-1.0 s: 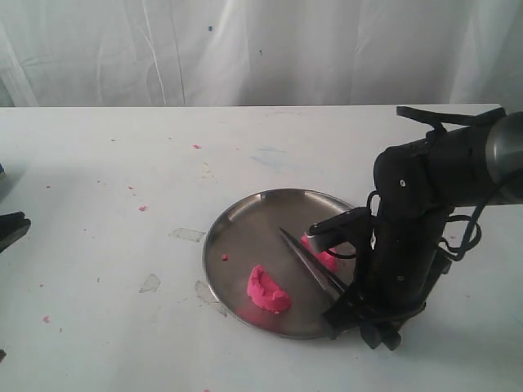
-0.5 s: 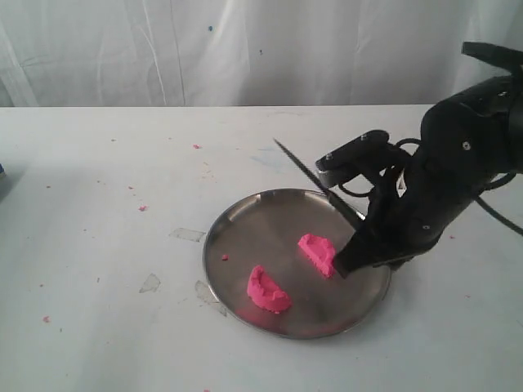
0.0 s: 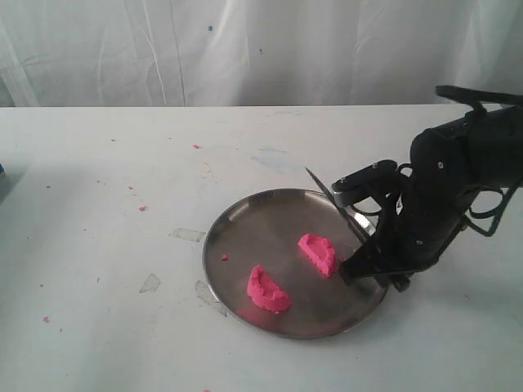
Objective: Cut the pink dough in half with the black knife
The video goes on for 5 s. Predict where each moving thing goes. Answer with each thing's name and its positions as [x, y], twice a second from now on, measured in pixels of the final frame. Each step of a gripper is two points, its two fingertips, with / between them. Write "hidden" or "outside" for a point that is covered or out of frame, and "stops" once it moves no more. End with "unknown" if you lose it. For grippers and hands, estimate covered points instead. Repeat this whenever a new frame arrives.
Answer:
black knife: [351, 224] [346, 225] [327, 241] [324, 245] stops
round metal plate: [297, 263] [288, 274] stops
pink dough half: [318, 253] [309, 260] [304, 260] stops
pink dough half: [267, 292] [270, 310] stops
robot's right gripper: [378, 284]/[390, 278] [366, 278]/[378, 272] [345, 293]/[357, 289] [342, 289]/[356, 285] [328, 274]/[354, 268] [281, 334]/[281, 334] [356, 280]/[356, 280] [458, 237]/[458, 237] [521, 129]/[521, 129] outside outside

